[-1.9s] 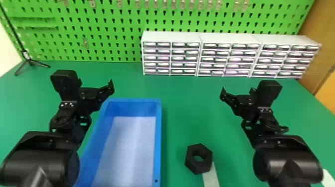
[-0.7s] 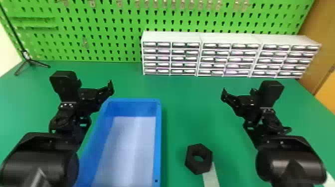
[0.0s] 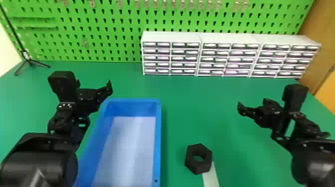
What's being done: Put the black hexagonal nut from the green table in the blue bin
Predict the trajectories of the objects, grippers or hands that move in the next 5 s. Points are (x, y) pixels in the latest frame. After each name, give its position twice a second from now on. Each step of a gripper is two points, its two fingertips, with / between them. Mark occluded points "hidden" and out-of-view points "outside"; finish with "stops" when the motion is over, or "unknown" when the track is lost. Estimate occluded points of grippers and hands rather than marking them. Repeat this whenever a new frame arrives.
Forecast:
robot's left gripper: (79, 80)/(108, 81) (78, 80)/(107, 81) (75, 81)/(105, 82) (73, 81)/(103, 82) stops
robot's right gripper: (238, 103)/(261, 100) (236, 114)/(256, 105) (236, 129)/(250, 113) (235, 147)/(244, 126) (233, 155)/(239, 132) (231, 160)/(234, 134) (230, 161)/(233, 135) (230, 160)/(233, 134) (228, 159)/(231, 134) (217, 163)/(219, 136) (208, 168)/(209, 140)

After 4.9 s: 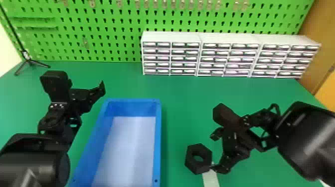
black hexagonal nut: (198, 159) (198, 159) (198, 159) (198, 157) (198, 155) (197, 153) (197, 150) (196, 142) (190, 127) (167, 112) (145, 114)
robot's right gripper: (210, 168)/(211, 140) (203, 168)/(204, 141) (195, 154)/(198, 130) (190, 153)/(193, 131) (194, 153)/(197, 131) (193, 150)/(195, 140) (194, 146)/(195, 141) (195, 139)/(196, 135) (188, 122)/(189, 119) (164, 106)/(165, 103) (141, 109)/(142, 105)

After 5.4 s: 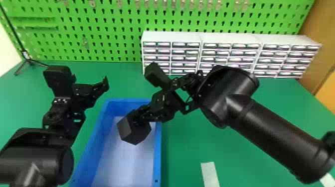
black hexagonal nut: (134, 129) (137, 133) (138, 133) (124, 133) stops
robot's right gripper: (132, 122)/(133, 118) (135, 128)/(136, 123) (136, 128)/(136, 124) (139, 131)/(140, 114) (142, 132)/(144, 106) (143, 131)/(145, 105) (150, 111)/(156, 88) (163, 90)/(176, 73) (189, 75)/(208, 65) (204, 76)/(227, 72) (213, 78)/(238, 76)

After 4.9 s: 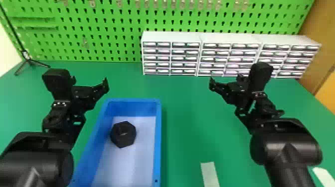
robot's right gripper: (211, 78)/(236, 76) (218, 80)/(243, 80) (218, 83)/(243, 83) (217, 83)/(242, 83) (218, 84)/(243, 83) stops

